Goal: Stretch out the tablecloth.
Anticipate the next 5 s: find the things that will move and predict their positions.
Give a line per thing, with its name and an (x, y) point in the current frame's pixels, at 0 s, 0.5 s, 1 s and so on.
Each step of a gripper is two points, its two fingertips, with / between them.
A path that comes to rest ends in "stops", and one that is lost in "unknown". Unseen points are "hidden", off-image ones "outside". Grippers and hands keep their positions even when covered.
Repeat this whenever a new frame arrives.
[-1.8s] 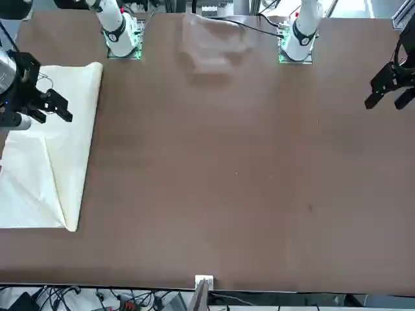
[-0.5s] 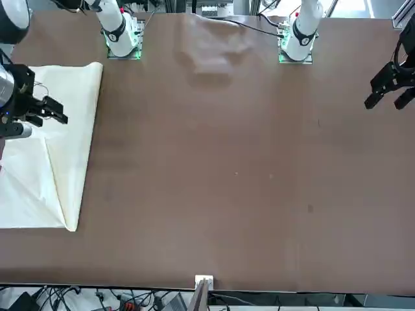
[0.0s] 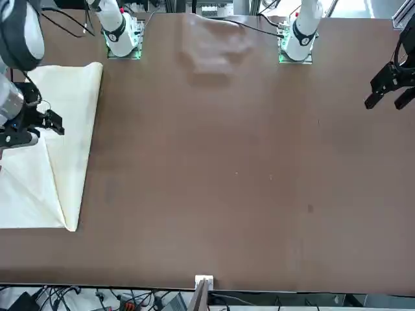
left gripper: (62, 133)/(38, 137) (58, 138)/(36, 144) (54, 141)/(32, 149) (49, 143)/(29, 154) (48, 146)/(30, 158) (50, 145)/(32, 158) (53, 147)/(36, 159) (52, 148)/(37, 159) (51, 149)/(38, 159) (50, 150)/(40, 159) (48, 152)/(41, 159)

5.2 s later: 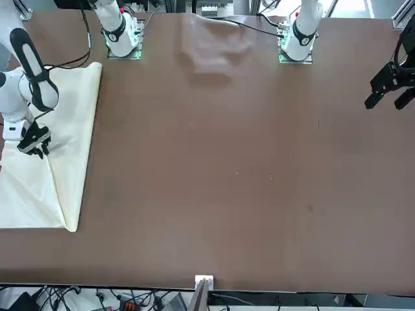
cream tablecloth: (48, 149) (48, 149) (48, 149) (49, 150) (50, 150) (53, 152) (57, 154) (61, 154) (65, 155) (68, 155) (71, 154)
left gripper: (47, 154)/(42, 158) (47, 155)/(43, 159) (54, 159)/(51, 162) (67, 164)/(64, 167) (82, 169)/(79, 172) (97, 172)/(94, 174) (113, 172)/(110, 175) (125, 175)/(122, 177) (137, 177)/(134, 180) (148, 180)/(145, 183) (158, 183)/(156, 186)

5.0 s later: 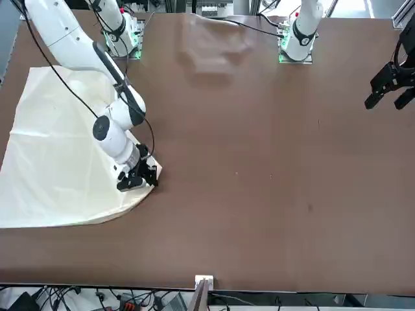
cream tablecloth: (71, 154) (72, 156) (73, 156) (74, 156) (75, 156) (77, 155) (78, 155) (79, 154) (80, 153) (83, 153) (85, 152)
left gripper: (158, 183)/(156, 186) (156, 194)/(154, 197) (151, 203)/(149, 206) (151, 208)/(149, 210) (152, 211)/(150, 214) (151, 215)/(149, 217) (152, 217)/(150, 220) (151, 219)/(149, 221) (151, 222)/(149, 224) (155, 224)/(152, 227) (156, 228)/(154, 230)

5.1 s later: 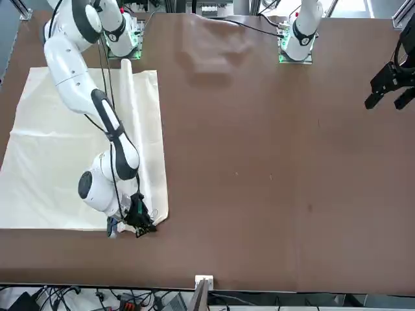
cream tablecloth: (85, 152) (89, 151) (93, 150) stops
left gripper: (156, 229)/(154, 231) (158, 230)/(155, 233) (159, 230)/(157, 233) (161, 229)/(160, 232) (160, 223)/(160, 235) (159, 219)/(160, 237) (157, 217)/(157, 240) (153, 214)/(152, 235) (150, 202)/(145, 211) (145, 180)/(139, 185) (141, 151)/(135, 157)

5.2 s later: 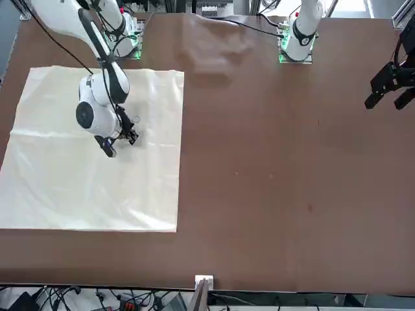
left gripper: (138, 136)/(133, 143) (139, 125)/(136, 132) (145, 122)/(142, 128) (157, 121)/(154, 128) (169, 126)/(167, 133) (182, 132)/(179, 138) (184, 142)/(179, 149) (161, 166)/(156, 171) (124, 170)/(116, 173) (91, 160)/(76, 160) (59, 150)/(36, 146)

